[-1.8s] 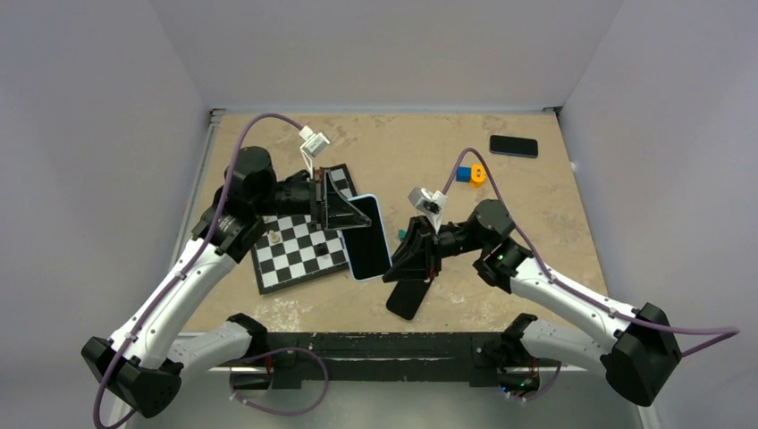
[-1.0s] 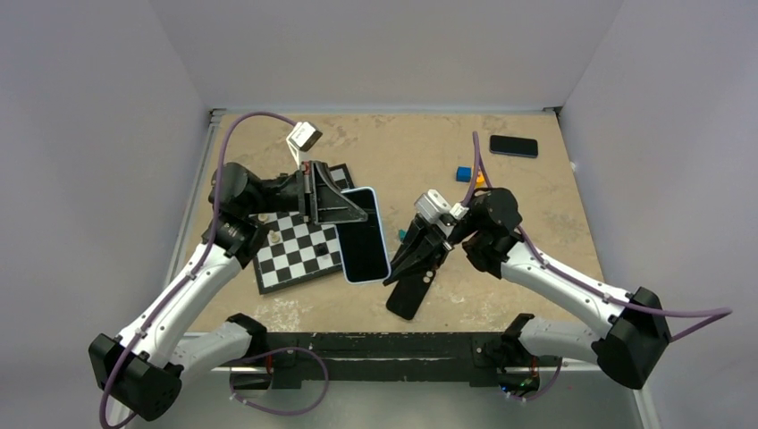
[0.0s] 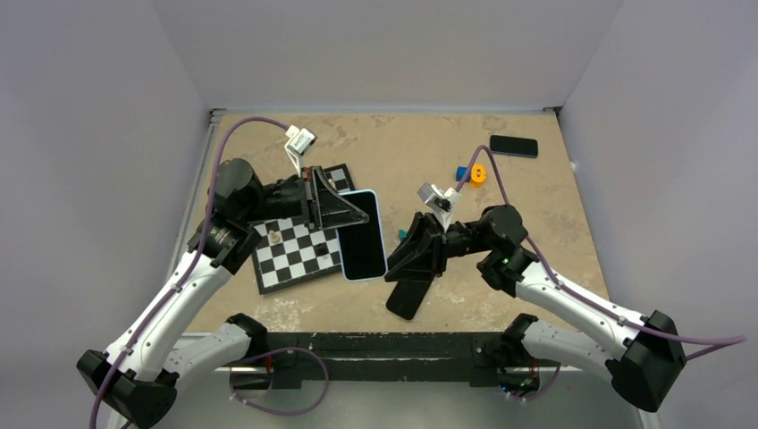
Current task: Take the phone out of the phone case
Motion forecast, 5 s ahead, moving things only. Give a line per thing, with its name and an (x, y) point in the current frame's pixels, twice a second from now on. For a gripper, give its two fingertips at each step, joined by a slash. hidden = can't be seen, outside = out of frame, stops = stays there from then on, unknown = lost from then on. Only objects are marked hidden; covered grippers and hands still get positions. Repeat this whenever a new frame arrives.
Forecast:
black-screened phone with reddish edge: (361, 236) (361, 238) (353, 239) (341, 242) (353, 222) (353, 220) (353, 224) (346, 220) (342, 206) (349, 209) (348, 209)
light blue phone case: (361, 236) (361, 238) (353, 239) (341, 242) (353, 222) (353, 220) (353, 224) (346, 220) (342, 206) (349, 209) (348, 209)
robot's left gripper: (368, 215)/(369, 216) (368, 217)/(368, 218) (366, 220)/(366, 221) (356, 220)/(356, 221) (365, 199)/(365, 199) (365, 197)/(365, 197) (366, 201)/(366, 201) (358, 200)/(357, 199) (357, 179)/(356, 179) (362, 186)/(362, 185) (360, 185)/(361, 184)
robot's right gripper: (384, 276)/(381, 268) (383, 284)/(378, 277) (373, 281)/(373, 280) (357, 256)/(355, 242) (380, 277)/(373, 259) (372, 270)/(366, 259) (365, 266)/(364, 264) (355, 263)/(353, 260) (356, 245)/(359, 232) (385, 250)/(385, 244) (366, 247)/(366, 242)

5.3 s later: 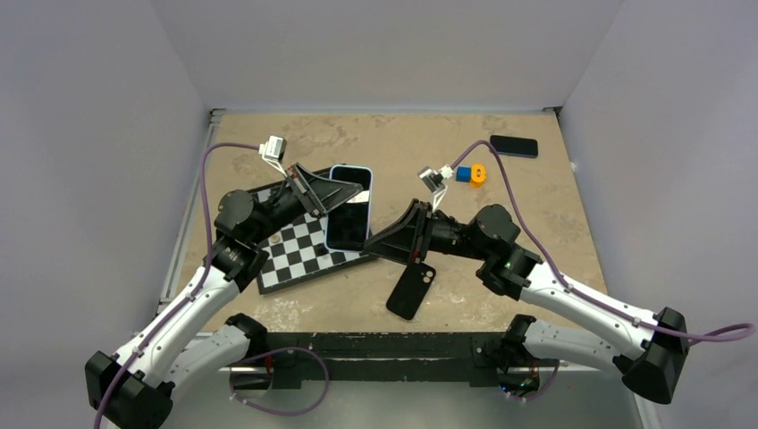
black-screened phone with reddish edge: (348, 209) (348, 209) (345, 204) (342, 197) (347, 194) (370, 191) (394, 189) (412, 213) (416, 220) (428, 203) (487, 194)
light blue phone case: (348, 209) (348, 209) (345, 204) (342, 197) (347, 194) (370, 191) (394, 189) (406, 198) (407, 238) (427, 265) (430, 266)
robot's left gripper: (360, 185)/(361, 185) (361, 186)/(361, 185) (358, 182)/(358, 181) (354, 175)/(353, 174) (359, 172)/(359, 172) (360, 208)/(369, 218) (381, 230)/(382, 231) (385, 238)/(386, 241) (385, 222)/(385, 222) (369, 217)/(385, 232) (381, 249)/(400, 252)
robot's right gripper: (364, 247)/(364, 243) (365, 251)/(366, 247) (359, 247)/(361, 243) (345, 236)/(347, 232) (341, 226)/(341, 225) (375, 218)/(375, 218) (385, 222)/(385, 222) (400, 243)/(400, 242) (410, 257)/(410, 256) (413, 238)/(413, 238) (465, 210)/(466, 210)

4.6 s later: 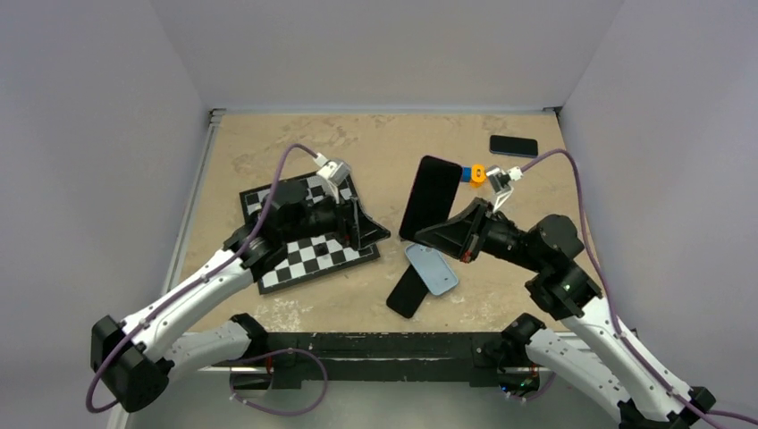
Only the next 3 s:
black-screened phone with reddish edge: (430, 199) (496, 193) (524, 192) (522, 170) stops
robot's left gripper: (372, 221)/(389, 233) (378, 247)/(398, 251) (351, 249)/(371, 256) (342, 257)/(362, 264) (342, 258)/(362, 264) (338, 258)/(360, 264) (303, 218)/(329, 228)
robot's right gripper: (416, 232)/(416, 232) (474, 210)/(475, 211) (506, 197)/(506, 198) (508, 167)/(508, 169) (506, 160)/(508, 169) (503, 156)/(511, 174) (518, 152)/(540, 162)

